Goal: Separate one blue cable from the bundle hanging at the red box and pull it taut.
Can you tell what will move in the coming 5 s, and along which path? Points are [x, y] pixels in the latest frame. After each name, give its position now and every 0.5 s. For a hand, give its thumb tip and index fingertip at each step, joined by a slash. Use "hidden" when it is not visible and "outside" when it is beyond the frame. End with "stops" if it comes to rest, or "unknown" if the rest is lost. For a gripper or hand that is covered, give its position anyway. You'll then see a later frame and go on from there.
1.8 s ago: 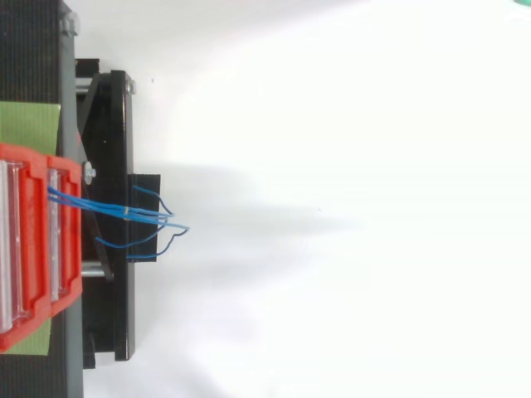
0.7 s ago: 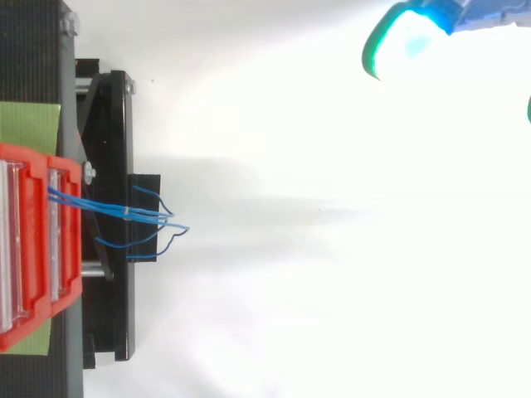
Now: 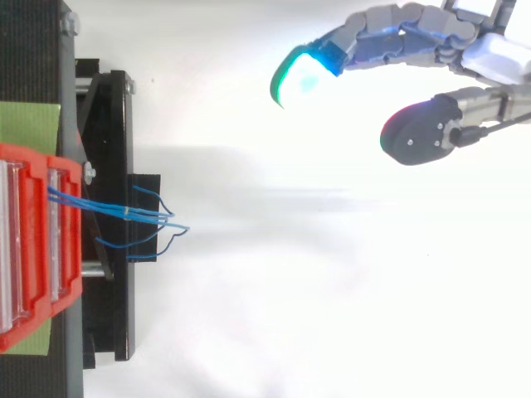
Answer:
blue cable: [129, 208] [129, 208] [129, 208] [129, 208] [131, 210] [135, 216] [139, 222] [143, 227] [147, 231] [152, 235] [158, 236]
blue cable: [148, 221] [148, 221] [148, 221] [148, 221] [147, 224] [145, 229] [142, 235] [140, 239] [138, 241] stops
blue cable: [129, 216] [129, 216] [129, 216] [129, 216] [128, 218] [127, 224] [125, 229] [124, 233] [122, 237] [119, 240] [116, 244]
small yellow tie: [126, 212] [126, 212] [126, 212] [126, 212] [125, 214] [121, 217] [117, 221] [117, 227] [124, 237] [132, 247] [140, 251]
robot hand: [381, 141]/[288, 108] [322, 170]/[236, 116] [258, 191]/[186, 132] [204, 216]/[150, 169] [185, 248]/[139, 207] [177, 260]/[137, 223] [168, 272]/[134, 240] [163, 280]/[135, 253] [162, 280]/[142, 259] [161, 280]/[148, 265] [170, 282]/[159, 265]

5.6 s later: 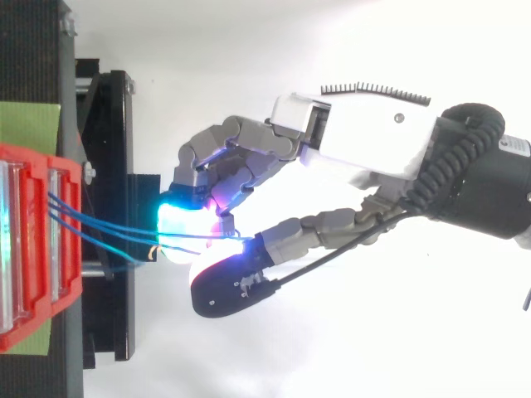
blue cable: [166, 235] [169, 233] [171, 231] [174, 228] [177, 226] [180, 224] [186, 221] [195, 213] [201, 204] [206, 200] [208, 198]
blue cable: [138, 240] [138, 241] [138, 243] [138, 242] [139, 241] [139, 239] [139, 236] [128, 196] [131, 172] [133, 169] [133, 166]
blue cable: [111, 250] [116, 246] [121, 242] [123, 239] [123, 237] [124, 235] [124, 234] [124, 229] [126, 219] stops
small yellow tie: [153, 251] [153, 252] [153, 253] [155, 253] [156, 251] [158, 250] [158, 247] [145, 200] [138, 178] [136, 177] [135, 173]
robot hand: [190, 287]/[176, 262] [186, 283]/[177, 261] [182, 280]/[178, 260] [183, 277]/[180, 258] [186, 275]/[182, 254] [189, 272]/[184, 251] [187, 257]/[189, 246] [192, 237]/[200, 236] [200, 227]/[211, 227] [202, 223]/[213, 223] [204, 220]/[214, 221]

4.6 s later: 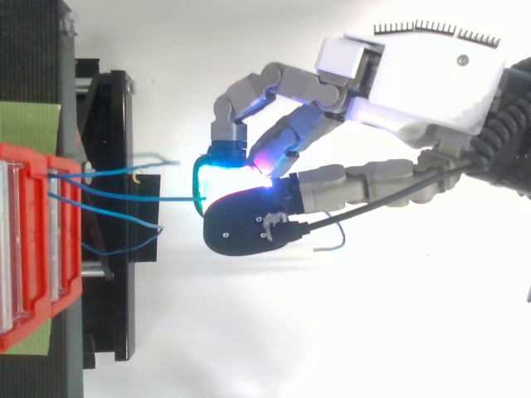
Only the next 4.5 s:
robot hand: [202, 222]/[213, 222] [204, 219]/[214, 221] [213, 215]/[220, 220] [213, 222]/[215, 226] [210, 228]/[211, 231] stops

